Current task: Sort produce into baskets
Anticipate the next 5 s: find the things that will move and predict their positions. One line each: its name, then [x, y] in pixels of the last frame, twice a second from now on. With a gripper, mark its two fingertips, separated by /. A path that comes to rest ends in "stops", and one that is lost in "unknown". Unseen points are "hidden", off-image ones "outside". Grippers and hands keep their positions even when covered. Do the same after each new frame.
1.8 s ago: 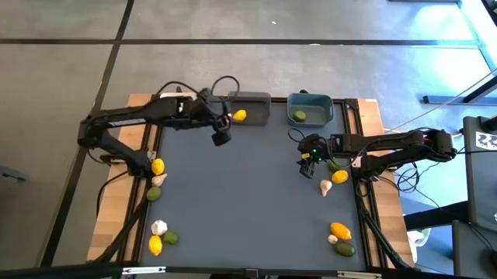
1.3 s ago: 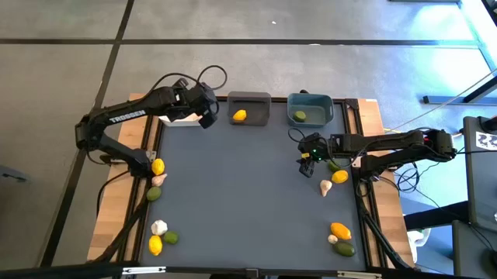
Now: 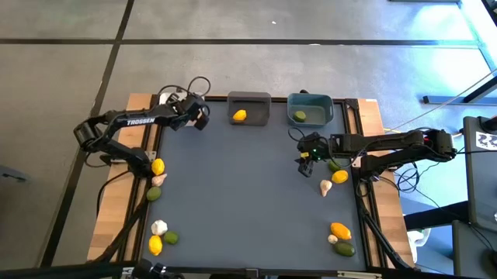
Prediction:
robot's left gripper: [190, 106]/[194, 109] [189, 106]/[196, 112] [195, 100]/[203, 107] [211, 113]/[219, 121] [215, 119]/[222, 128] [215, 119]/[222, 128] [215, 119]/[222, 128] [215, 119]/[222, 128] [215, 119]/[222, 128] [215, 120]/[222, 128] [219, 127]/[225, 136]
robot's right gripper: [295, 160]/[299, 152] [294, 160]/[298, 151] [294, 159]/[298, 150] [314, 161]/[319, 152] [331, 169]/[337, 161] [330, 165]/[337, 157] [331, 171]/[338, 164] [331, 169]/[338, 161] [331, 167]/[335, 162] [320, 159]/[324, 153] [315, 144]/[319, 138]

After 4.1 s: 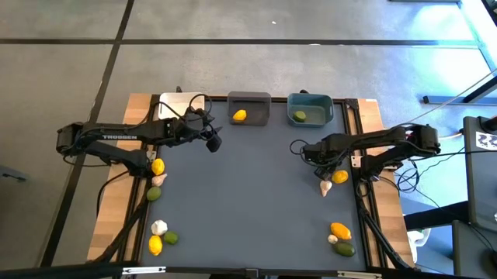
robot's left gripper: [215, 119]/[222, 128] [215, 120]/[222, 128] [219, 129]/[225, 138] stops
robot's right gripper: [330, 166]/[334, 161] [318, 156]/[322, 150] [314, 140]/[318, 134] [314, 121]/[318, 116] [320, 112]/[326, 108] [317, 116]/[323, 112] [317, 116]/[322, 112] [316, 117]/[324, 111] [318, 114]/[327, 106] [327, 131]/[335, 122] [330, 149]/[337, 139]

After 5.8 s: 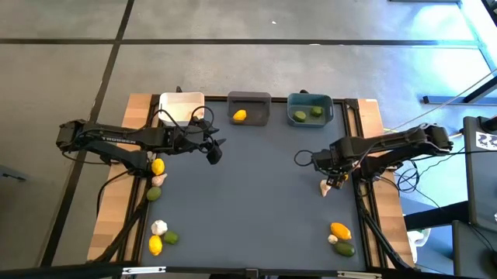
yellow lemon: [339, 177] [339, 177] [340, 177] [342, 176] [342, 175] hidden [282, 150] [277, 135] [269, 115] [264, 108] [262, 110]
robot's left gripper: [220, 131]/[226, 140] [221, 130]/[227, 139] [221, 130]/[227, 139] [221, 130]/[227, 139] [221, 130]/[227, 139] [225, 133]/[231, 143] [229, 134]/[233, 144] [237, 140]/[241, 150] stops
robot's right gripper: [338, 176]/[343, 165] [335, 180]/[340, 169] [338, 182]/[341, 171] [339, 181]/[340, 173] [335, 177]/[336, 170] [316, 167]/[317, 160] [289, 161]/[290, 153] [275, 137]/[277, 130] [267, 117]/[270, 111] [262, 110]/[265, 104] [260, 113]/[264, 107]

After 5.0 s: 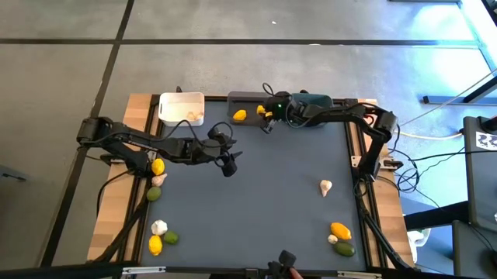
yellow lemon: [158, 167] [158, 167] [158, 167] [158, 167] [158, 167] [158, 167] [158, 167] [158, 166] [159, 165] [169, 162] hidden
robot's left gripper: [237, 142]/[242, 152] [237, 143]/[242, 153] [223, 142]/[228, 153] [204, 147]/[209, 156] [184, 154]/[191, 162] [166, 158]/[173, 167] [160, 162]/[164, 172] [153, 164]/[156, 174] [157, 161]/[159, 172] [166, 157]/[168, 167] [187, 160]/[189, 171]
robot's right gripper: [260, 113]/[264, 107] [259, 115]/[265, 106] [264, 122]/[269, 111] [275, 166]/[275, 152] [278, 174]/[278, 161] stops

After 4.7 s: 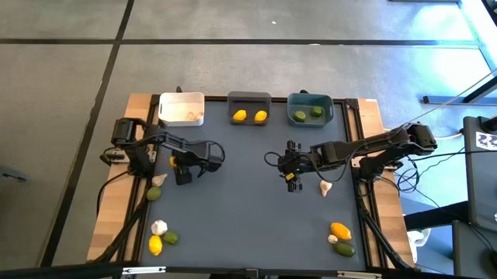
yellow lemon: [175, 161] hidden hidden hidden hidden hidden hidden [232, 138] [234, 123] [237, 102] [238, 101]
robot's left gripper: [174, 158]/[175, 168] [193, 161]/[194, 172] [193, 161]/[195, 172] [194, 161]/[200, 169] [192, 160]/[198, 168] [194, 160]/[198, 166] [198, 160]/[201, 166] [220, 146]/[223, 152] [232, 119]/[236, 124] [234, 102]/[239, 106] [233, 100]/[238, 104]

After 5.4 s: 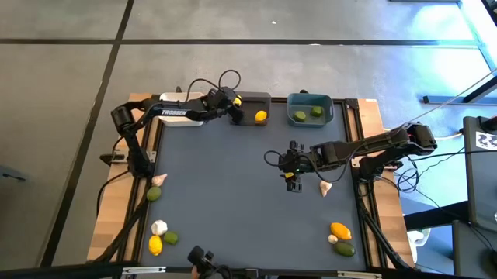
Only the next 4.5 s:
robot's left gripper: [232, 100]/[238, 105] [234, 102]/[241, 110] [221, 115]/[227, 125] [197, 138]/[203, 148] [186, 160]/[193, 169] [172, 166]/[178, 176] [160, 171]/[166, 181] [159, 175]/[163, 183] [160, 179]/[162, 182] [168, 173]/[169, 176]

